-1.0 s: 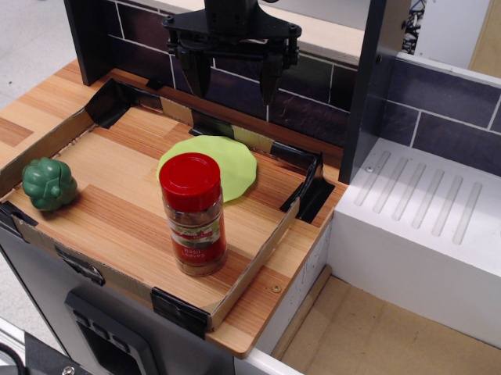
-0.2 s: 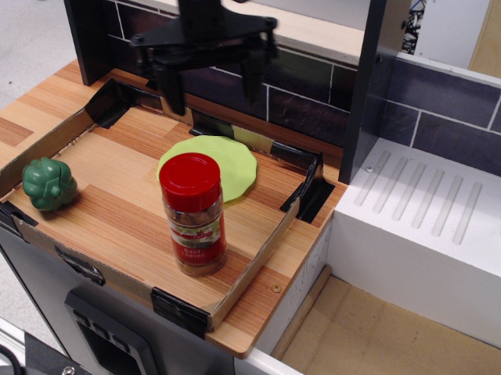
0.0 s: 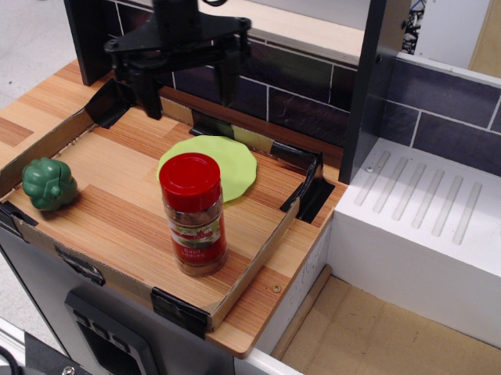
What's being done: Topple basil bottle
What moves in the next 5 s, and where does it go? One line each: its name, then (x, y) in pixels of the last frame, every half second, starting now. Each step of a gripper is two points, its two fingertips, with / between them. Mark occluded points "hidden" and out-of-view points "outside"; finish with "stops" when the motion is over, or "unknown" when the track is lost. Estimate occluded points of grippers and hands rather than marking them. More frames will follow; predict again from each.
basil bottle with red cap: (195, 214) (195, 214) (195, 214) (194, 219) (196, 223) (206, 225) (213, 212) (208, 218) (202, 220) (191, 231) (189, 245)
black gripper: (155, 118)/(229, 105) (145, 147)/(218, 129) (135, 176)/(207, 153) (145, 199)/(218, 174) (158, 216)/(229, 189) (171, 222)/(230, 189) (176, 205)/(224, 166) (163, 211)/(206, 172) (143, 214)/(188, 175) (128, 226)/(175, 189) (124, 234)/(175, 201)

